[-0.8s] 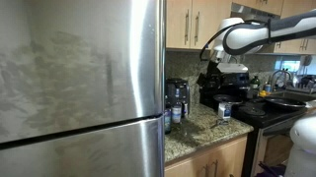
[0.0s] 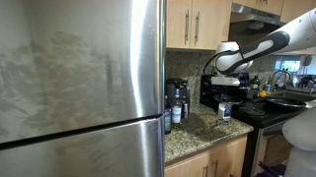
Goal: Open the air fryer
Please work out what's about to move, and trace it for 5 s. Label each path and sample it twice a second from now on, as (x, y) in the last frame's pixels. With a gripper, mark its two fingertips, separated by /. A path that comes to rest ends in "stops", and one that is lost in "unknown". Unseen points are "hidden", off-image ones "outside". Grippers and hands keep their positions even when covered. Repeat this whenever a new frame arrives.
gripper: (218, 98)/(205, 97) (213, 99)/(200, 99) (202, 99)/(190, 98) (202, 102)/(191, 102) (196, 103)/(186, 103) (194, 104)/(183, 104) (189, 106)/(179, 106) (188, 107)/(182, 107) (186, 108)/(182, 108) (189, 108)/(186, 108) (196, 107)/(189, 108)

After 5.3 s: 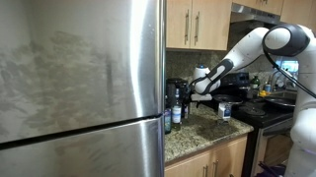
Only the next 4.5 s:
black air fryer basket with silver handle: (180, 108) (180, 108) (180, 108) (180, 108) (180, 108) (182, 109) (184, 109) stops
gripper: (196, 107)/(186, 108) (193, 102)/(183, 102) (188, 105)/(179, 105) (185, 106)/(180, 106) (185, 106)/(181, 107) (189, 107)/(185, 108) (196, 108)/(192, 110) (196, 111)/(192, 111) (199, 111)/(195, 112) (201, 110)/(198, 111)

